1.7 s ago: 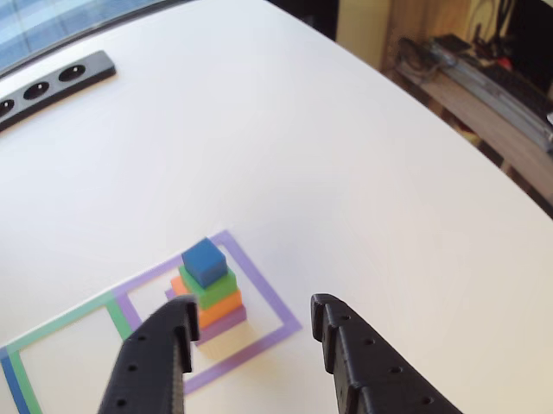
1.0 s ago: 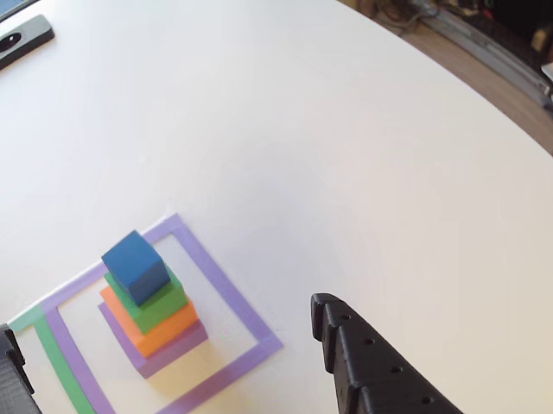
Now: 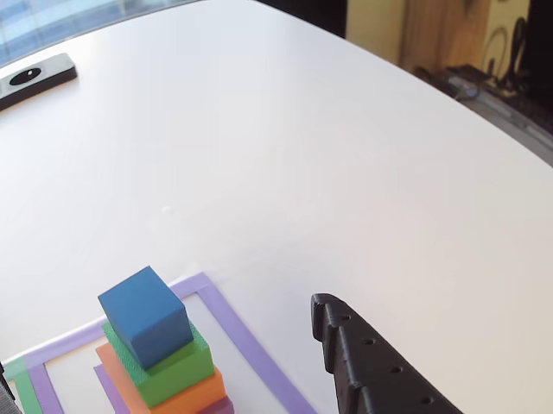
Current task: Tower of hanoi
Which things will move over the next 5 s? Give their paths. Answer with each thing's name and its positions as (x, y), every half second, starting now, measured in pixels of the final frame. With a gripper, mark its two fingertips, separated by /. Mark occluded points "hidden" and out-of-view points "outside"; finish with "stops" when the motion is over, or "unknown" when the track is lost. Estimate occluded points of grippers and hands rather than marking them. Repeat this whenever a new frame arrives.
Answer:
small blue cube: (145, 317) (145, 278) (176, 289) (190, 297) (199, 302) (207, 306) (245, 315) (245, 319) (245, 325) (258, 326) (268, 328)
green block: (159, 355) (159, 325) (187, 340) (201, 349) (208, 354) (216, 359) (248, 367) (248, 370) (248, 375) (260, 375) (268, 379)
black robot gripper: (0, 363)/(321, 298) (0, 363)/(321, 298) (0, 363)/(321, 298) (14, 349)/(321, 298) (32, 332)/(321, 298) (50, 314)/(321, 298) (56, 312)/(321, 298) (69, 310)/(321, 298) (105, 304)/(321, 298) (152, 300)/(321, 298) (199, 298)/(321, 298)

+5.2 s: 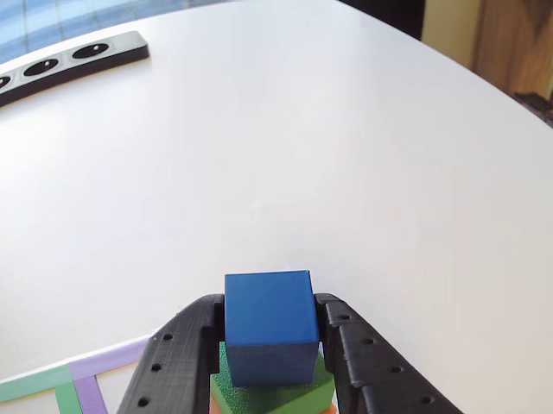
green block: (270, 382) (273, 386) (285, 411) (315, 296) (363, 219) (422, 167) (523, 222) hidden hidden hidden hidden
black robot gripper: (217, 298)/(321, 298) (217, 298)/(321, 298) (217, 298)/(321, 298) (217, 298)/(321, 298) (217, 298)/(321, 298) (217, 298)/(321, 298) (217, 298)/(321, 298) (217, 298)/(321, 298) (217, 298)/(321, 298) (217, 298)/(321, 298) (196, 298)/(321, 298)

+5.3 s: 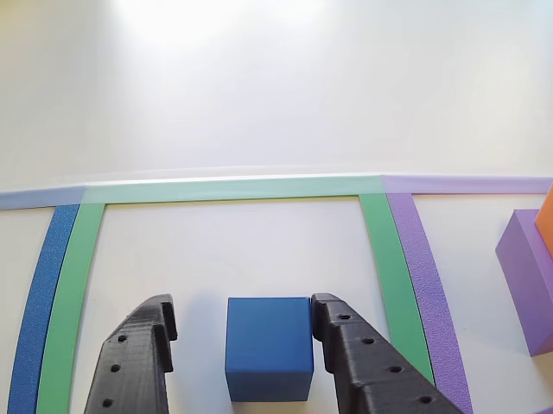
small blue cube: (269, 348) hidden hidden (206, 292) (137, 279) (76, 302) (58, 323) hidden hidden hidden hidden
green block: hidden (551, 355) (547, 380) (379, 223) (289, 176) (207, 173) (159, 198) (124, 232) (165, 286) (180, 308) (165, 305)
black robot gripper: (165, 298)/(321, 298) (230, 300)/(321, 298) (271, 302)/(321, 298) (271, 302)/(321, 298) (189, 298)/(321, 298) (142, 300)/(321, 298) (90, 310)/(321, 298) (3, 330)/(321, 298) (0, 341)/(321, 298) stops

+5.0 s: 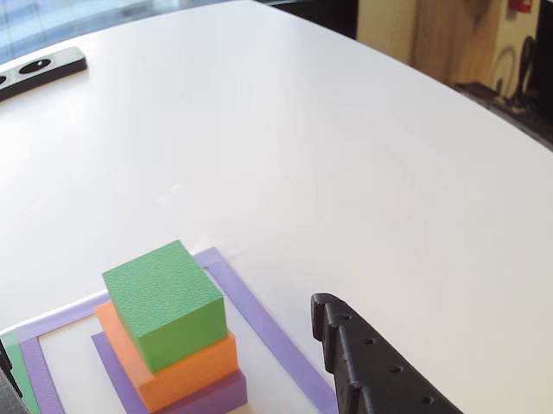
green block: (165, 305) (178, 322) (176, 323) (195, 328) (198, 330) (211, 329) (214, 334) (226, 336) (240, 338) (254, 339) (257, 340)
black robot gripper: (0, 341)/(321, 298) (0, 341)/(321, 298) (0, 341)/(321, 298) (0, 341)/(321, 298) (0, 340)/(321, 298) (8, 332)/(321, 298) (46, 316)/(321, 298) (88, 309)/(321, 298) (130, 304)/(322, 298) (173, 299)/(322, 298) (181, 298)/(322, 298)

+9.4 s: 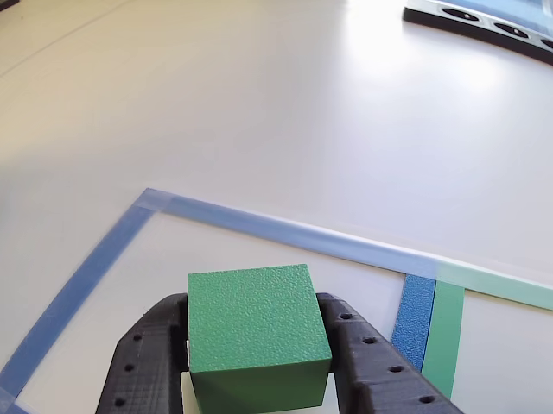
small blue cube: hidden hidden hidden hidden hidden (276, 245) (207, 215) (161, 207) (161, 279) (206, 398) (188, 404)
green block: (257, 340) (238, 350) (226, 355) hidden hidden (109, 235) (41, 234) (0, 245) hidden (0, 392) hidden
black robot gripper: (181, 298)/(322, 298) (158, 299)/(321, 298) (161, 299)/(321, 298) (206, 299)/(321, 298) (257, 300)/(321, 298) (271, 302)/(321, 298) (118, 302)/(321, 298) (71, 310)/(321, 298) (50, 314)/(321, 298) stops

